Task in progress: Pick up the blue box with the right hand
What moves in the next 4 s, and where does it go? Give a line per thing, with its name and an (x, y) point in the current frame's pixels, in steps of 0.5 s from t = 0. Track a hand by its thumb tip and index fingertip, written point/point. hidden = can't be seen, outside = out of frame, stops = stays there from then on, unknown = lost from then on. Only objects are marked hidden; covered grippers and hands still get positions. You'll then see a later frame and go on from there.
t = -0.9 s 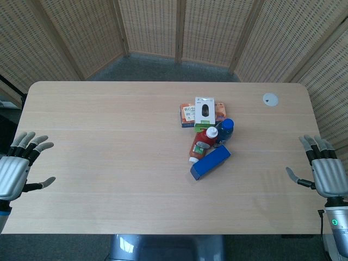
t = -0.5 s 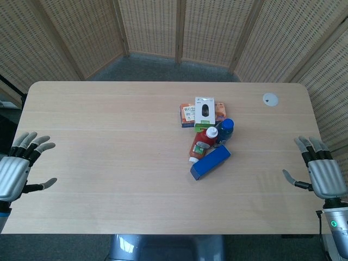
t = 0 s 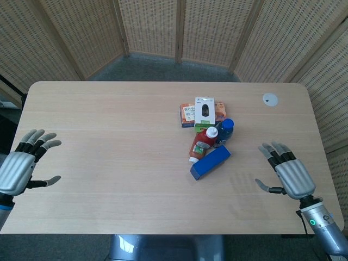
blue box: (210, 163) (210, 163) (210, 163) (210, 163) (212, 164) (218, 164) (233, 154) (245, 135) (249, 126)
left robot hand: (60, 177)/(61, 142) (59, 174)/(61, 140) (57, 175)/(58, 141) (57, 176)/(59, 142) (59, 177)/(60, 143) (60, 179)/(62, 144) (62, 180)/(63, 146) (61, 183)/(62, 148) (59, 185)/(60, 150)
right robot hand: (256, 179)/(258, 147) (218, 189)/(212, 158) (203, 184)/(193, 157) (202, 179)/(192, 154) (207, 176)/(195, 158) (217, 176)/(204, 162) (230, 166)/(219, 151) (240, 149)/(230, 131) (243, 141)/(233, 122)

